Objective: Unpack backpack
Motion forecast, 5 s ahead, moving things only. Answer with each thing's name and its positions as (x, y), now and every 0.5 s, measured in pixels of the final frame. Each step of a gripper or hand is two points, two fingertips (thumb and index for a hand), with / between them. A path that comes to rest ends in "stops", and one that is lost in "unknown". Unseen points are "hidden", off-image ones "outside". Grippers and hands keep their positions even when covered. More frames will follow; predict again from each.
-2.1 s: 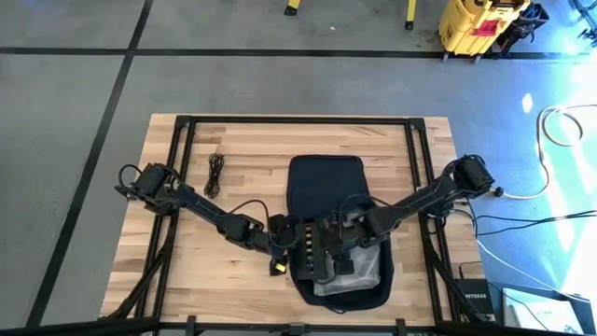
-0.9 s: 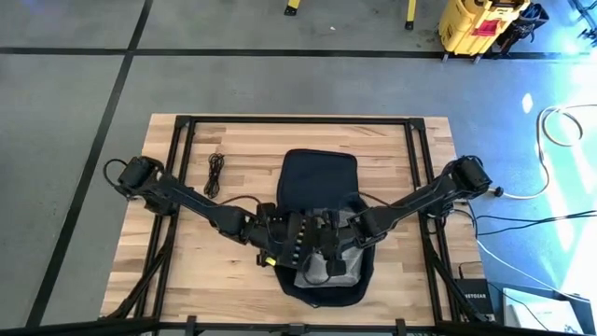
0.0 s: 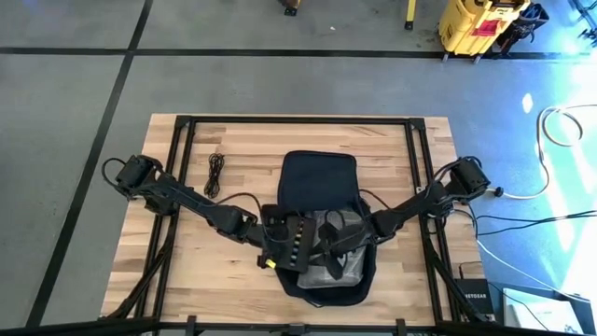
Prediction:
robot's left gripper: (286, 230)/(285, 245) (287, 233)/(284, 248) (284, 234)/(281, 248) (283, 234)/(280, 248) (283, 236)/(279, 250) (280, 236)/(276, 250) (281, 235)/(277, 250) (279, 245)/(274, 260) (282, 254)/(276, 268) (276, 248)/(271, 262) (276, 248)/(271, 262)
robot's right gripper: (308, 264)/(308, 256) (306, 257)/(309, 253) (307, 255)/(311, 252) (303, 260)/(313, 250) (305, 260)/(316, 249) (307, 256)/(320, 248) (299, 249)/(312, 243) (301, 235)/(317, 229) (302, 239)/(317, 232) (303, 243)/(318, 235) (300, 238)/(315, 232)

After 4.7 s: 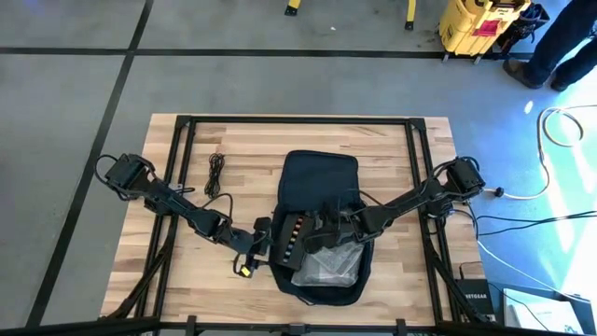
black hub box with ports: (293, 241) (292, 240) (291, 239) (289, 237) (288, 238) (289, 240) (288, 243) (284, 248) (273, 242) (255, 234) (238, 229)
robot's left gripper: (276, 248)/(271, 262) (275, 248)/(271, 262) (275, 248)/(271, 262) (275, 248)/(270, 262) (276, 248)/(271, 262) (276, 246)/(272, 261) (277, 246)/(273, 260) (279, 245)/(274, 260) (267, 241)/(260, 259) (239, 220)/(233, 238) (218, 215)/(209, 231)
robot's right gripper: (301, 239)/(316, 232) (297, 237)/(312, 232) (293, 233)/(306, 229) (292, 232)/(301, 229) (289, 234)/(297, 232) (288, 242)/(296, 237) (288, 243)/(295, 240) (285, 247)/(290, 244) (274, 249)/(278, 244) (259, 223)/(264, 219) (236, 232)/(243, 226)

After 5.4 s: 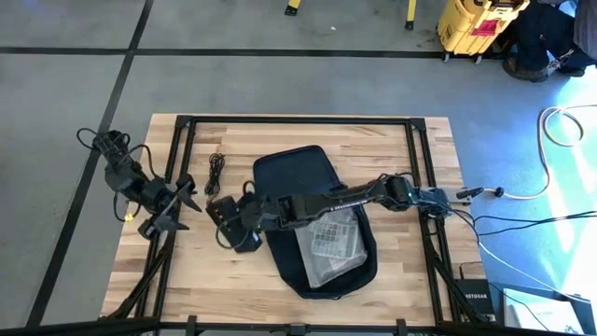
black hub box with ports: (233, 224) (238, 164) (262, 131) (289, 126) (305, 128) (312, 130) (315, 132) stops
black handheld camera: hidden hidden (268, 323) (289, 318) (309, 316) (318, 311) (321, 310) (321, 312) (319, 313) hidden hidden
human hand: outside outside outside (302, 317)/(309, 302) (322, 308)/(324, 295) (332, 303)/(329, 291) (337, 304)/(332, 292) (337, 306)/(332, 294) (336, 307)/(332, 295) outside outside
robot's left gripper: (205, 213)/(194, 228) (208, 220)/(197, 235) (224, 223)/(216, 239) (240, 201)/(238, 217) (254, 195)/(252, 210) stops
robot's right gripper: (230, 225)/(237, 218) (236, 168)/(241, 160) (261, 130)/(263, 121) (292, 133)/(291, 124) (304, 128)/(303, 120) (310, 133)/(309, 124) (313, 135)/(311, 127) (313, 139)/(312, 131) (312, 142)/(311, 132) (309, 139)/(309, 126) (297, 149)/(296, 135)

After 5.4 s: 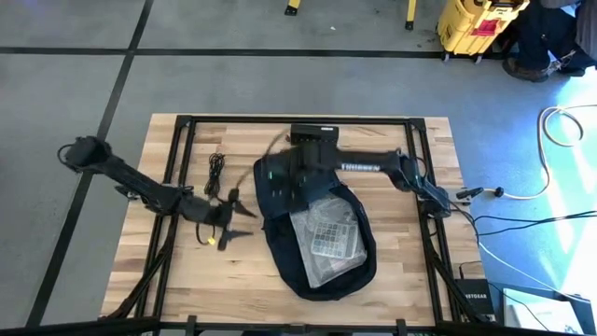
clear plastic package with label: (328, 241) (328, 241) (328, 239) (327, 238) (326, 235) (326, 231) stops
robot's left gripper: (258, 219)/(255, 234) (283, 255)/(278, 270) (300, 291)/(292, 306) stops
robot's right gripper: (287, 195)/(286, 181) (296, 253)/(297, 238) (311, 283)/(311, 269) (316, 288)/(315, 274) (315, 283)/(314, 272) (312, 269)/(312, 269) (303, 274)/(303, 272) (304, 275)/(311, 260) (303, 273)/(310, 258) (312, 261)/(316, 254) (306, 258)/(310, 253)

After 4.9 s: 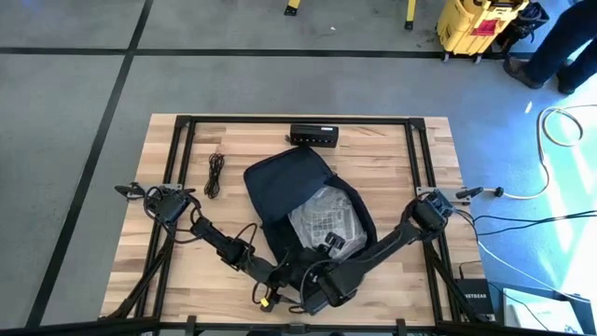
clear plastic package with label: (327, 227) (327, 226) (327, 224) (328, 217) (330, 212) (328, 213) stops
robot's left gripper: (303, 289)/(297, 304) (303, 290)/(297, 304) (303, 290)/(297, 305) (303, 290)/(297, 305) (303, 291)/(296, 305) (305, 290)/(298, 305) (306, 298)/(298, 312) (301, 310)/(288, 323) (313, 286)/(304, 300) (307, 246)/(307, 252) (309, 248)/(310, 250)
robot's right gripper: (309, 255)/(313, 250) (305, 274)/(312, 259) (312, 272)/(318, 256) (320, 256)/(321, 255) (325, 249)/(325, 249) (322, 245)/(322, 245) (327, 256)/(327, 256) (334, 258)/(334, 258) (333, 260)/(333, 260) stops

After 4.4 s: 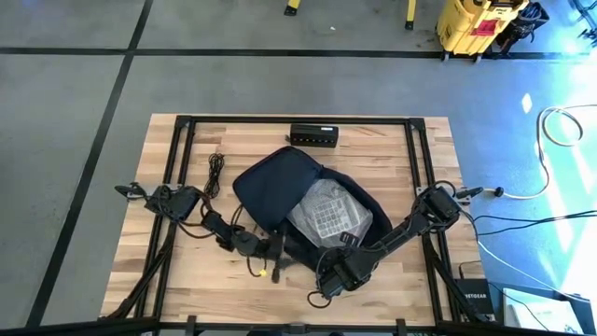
dark blue backpack: (313, 214) (312, 214) (311, 216) (308, 219) (307, 221) (306, 221) (306, 220) stops
robot's left gripper: (308, 255)/(307, 264) (309, 246)/(310, 248) (307, 250)/(308, 253) (306, 256)/(306, 258) (305, 258)/(306, 260) stops
robot's right gripper: (334, 260)/(334, 260) (332, 261)/(332, 261) (323, 266)/(325, 260) (305, 257)/(309, 248) (314, 259)/(316, 250) (310, 262)/(310, 252) (312, 261)/(312, 252) (314, 257)/(314, 247) (322, 242)/(323, 233) (313, 248)/(315, 239) (309, 244)/(312, 235)

